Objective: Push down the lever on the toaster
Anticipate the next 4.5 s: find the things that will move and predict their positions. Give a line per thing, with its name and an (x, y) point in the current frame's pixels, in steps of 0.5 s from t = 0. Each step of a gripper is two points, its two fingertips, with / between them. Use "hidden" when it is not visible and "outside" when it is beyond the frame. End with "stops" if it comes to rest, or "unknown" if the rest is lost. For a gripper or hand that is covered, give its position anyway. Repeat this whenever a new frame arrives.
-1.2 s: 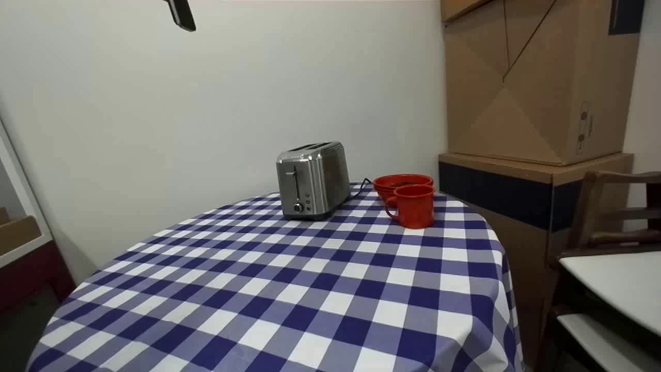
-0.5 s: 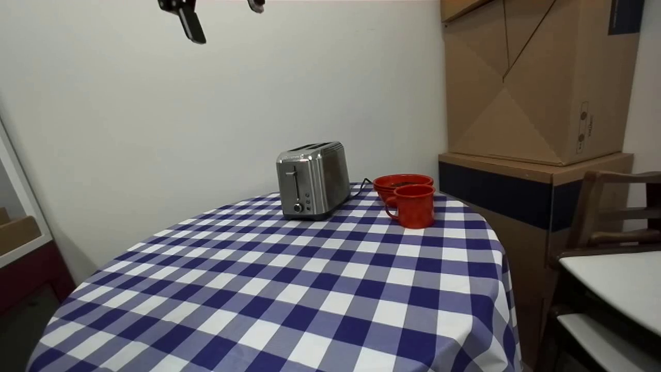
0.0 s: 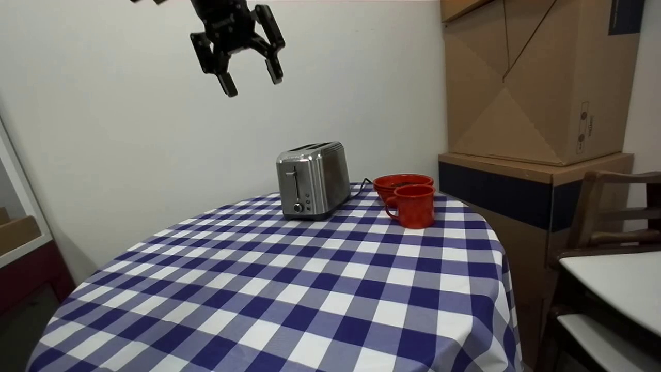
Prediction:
silver toaster lever: (290, 173) (290, 173) (290, 173) (291, 180) (293, 189) (294, 198) stops
gripper: (278, 84)/(237, 96) (291, 129)/(269, 134) (285, 152)/(284, 152) (291, 171)/(290, 171) (294, 191)/(293, 191) (294, 194)/(293, 194) (281, 191)/(280, 191) (259, 168)/(257, 168) (235, 151)/(213, 152) (233, 123)/(191, 129)

